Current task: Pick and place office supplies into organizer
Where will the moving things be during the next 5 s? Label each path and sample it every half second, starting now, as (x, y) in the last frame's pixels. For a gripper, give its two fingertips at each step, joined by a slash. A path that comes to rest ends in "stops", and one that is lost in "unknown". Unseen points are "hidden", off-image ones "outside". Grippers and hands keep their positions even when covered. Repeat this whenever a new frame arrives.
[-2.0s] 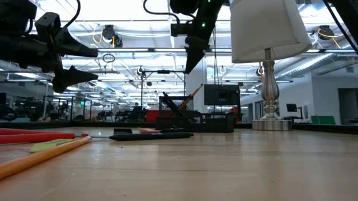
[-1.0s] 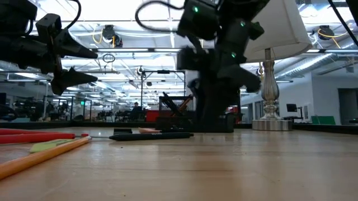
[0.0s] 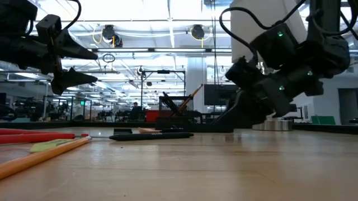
black pen: (151, 136) (151, 136) (151, 136) (149, 137) (158, 138) (166, 118) (172, 80) (173, 58) (181, 66) (183, 80) (178, 84)
robot's right gripper: (215, 126)/(212, 127) (199, 137)/(196, 135) (191, 153)/(189, 150) (195, 158)/(194, 157) (204, 154)/(202, 154) (196, 117)/(196, 117) (194, 73)/(194, 73) (188, 53)/(188, 52) (193, 47)/(193, 46) (197, 74)/(197, 73) (192, 71)/(191, 71)

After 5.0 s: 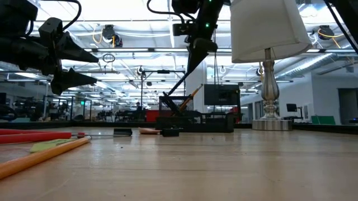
black pen: (178, 84) (182, 103) (182, 103) (182, 103) (182, 103) (182, 103) (182, 103) (182, 103) hidden hidden hidden
robot's right gripper: (192, 71)/(191, 71) (188, 70)/(187, 69) (176, 72)/(176, 72) (182, 88)/(184, 91) (139, 42)/(143, 49) (164, 72)/(182, 83) (154, 95)/(173, 101) (159, 102)/(178, 101) (168, 125)/(186, 123) (167, 140)/(186, 136) (170, 141)/(181, 139)

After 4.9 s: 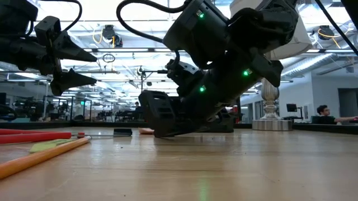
black binder clip: (171, 132) (165, 113) (162, 99) (166, 107) (169, 115) hidden hidden hidden hidden hidden hidden
robot's right gripper: (170, 141)/(182, 139) (163, 133)/(175, 131) (161, 92)/(171, 92) (169, 103)/(178, 102) (170, 108)/(183, 107) (161, 103)/(171, 98) (146, 115)/(152, 109) (145, 120)/(151, 111) (147, 125)/(152, 117) (145, 141)/(151, 132) (160, 147)/(164, 139)

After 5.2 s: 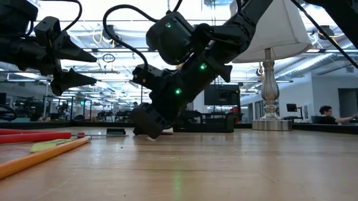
pink sticky note pad: (157, 132) (162, 132) (168, 100) (197, 76) (213, 86) (216, 107) (215, 118) (214, 125) stops
robot's left gripper: (98, 82)/(98, 61) (98, 81)/(98, 61) (98, 81)/(98, 61) (98, 81)/(98, 61) (98, 81)/(98, 61) (98, 81)/(98, 61) (98, 81)/(98, 62) (98, 81)/(98, 62) (98, 81)/(98, 62) (99, 77)/(97, 56) (101, 32)/(95, 6)
robot's right gripper: (160, 146)/(164, 141) (162, 135)/(163, 135) (162, 83)/(162, 83) (188, 61)/(188, 61) (203, 75)/(203, 75) (207, 100)/(207, 100) (203, 99)/(203, 99) (201, 105)/(204, 103) (189, 89)/(194, 86) (169, 72)/(174, 73) (163, 63)/(167, 66)

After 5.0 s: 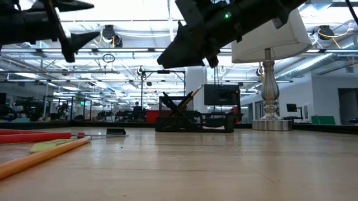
robot's left gripper: (101, 32)/(95, 6) (101, 27)/outside (101, 28)/(91, 1) (103, 35)/(95, 8) (110, 54)/(108, 29) (118, 50)/(119, 22) (120, 75)/(130, 51) (132, 74)/(153, 55) (108, 102)/(135, 88) (107, 118)/(137, 108) (102, 120)/(134, 116)
robot's right gripper: (163, 63)/(167, 66) (165, 59)/(169, 62) outside (264, 23)/(263, 28) (267, 36)/(267, 38) stops

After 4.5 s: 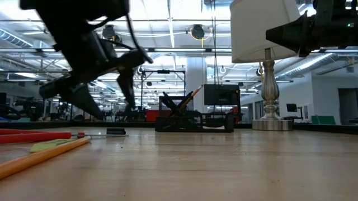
black binder clip: (116, 132) (116, 132) (116, 132) (116, 132) (114, 131) (122, 131) (139, 132) (146, 132) (145, 132) (144, 131) (145, 128)
robot's left gripper: (107, 118)/(137, 108) (102, 120)/(134, 116) (104, 127)/(136, 124) (101, 133)/(133, 131) (105, 134)/(128, 132) (112, 133)/(129, 131) (141, 119)/(151, 118) (138, 121)/(154, 120) (133, 136)/(162, 134) (138, 136)/(153, 135) (140, 134)/(155, 133)

